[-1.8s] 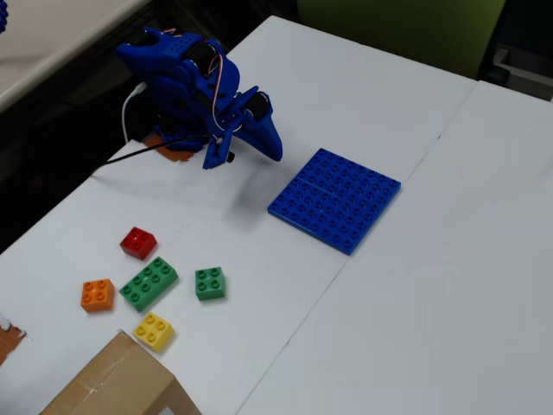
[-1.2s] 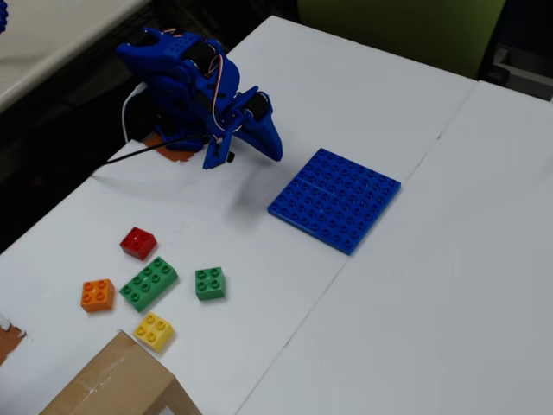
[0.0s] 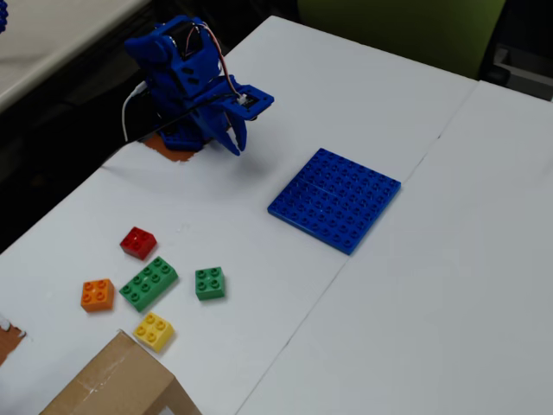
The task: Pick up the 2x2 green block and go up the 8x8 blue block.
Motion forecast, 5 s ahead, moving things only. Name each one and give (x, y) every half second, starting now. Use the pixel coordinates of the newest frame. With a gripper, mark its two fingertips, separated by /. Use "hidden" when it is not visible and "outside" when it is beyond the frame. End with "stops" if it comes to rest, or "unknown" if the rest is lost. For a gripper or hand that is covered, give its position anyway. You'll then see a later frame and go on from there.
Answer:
blue robot gripper: (239, 155)/(242, 150) (231, 150)/(241, 144) (216, 185)/(250, 169) (199, 229)/(260, 202) (192, 261)/(257, 233) (191, 281)/(245, 259) (194, 287)/(235, 271) (195, 283)/(229, 274) (196, 259)/(227, 249) (197, 235)/(226, 224) (214, 186)/(241, 172)

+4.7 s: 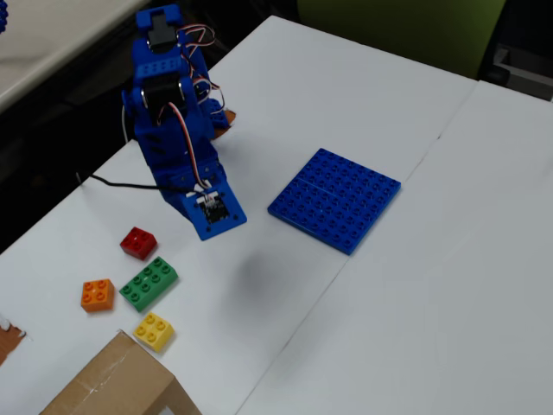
green 2x2 block: hidden (243, 136) (287, 82) (335, 82) (342, 105) (335, 118) (335, 126) (333, 130) stops
blue robot gripper: (198, 225)/(226, 214) (225, 161)/(251, 143) (276, 96)/(297, 72) (328, 96)/(345, 73) (334, 118)/(351, 96) (329, 131)/(347, 109) (328, 141)/(347, 118) (326, 144)/(344, 122) stops

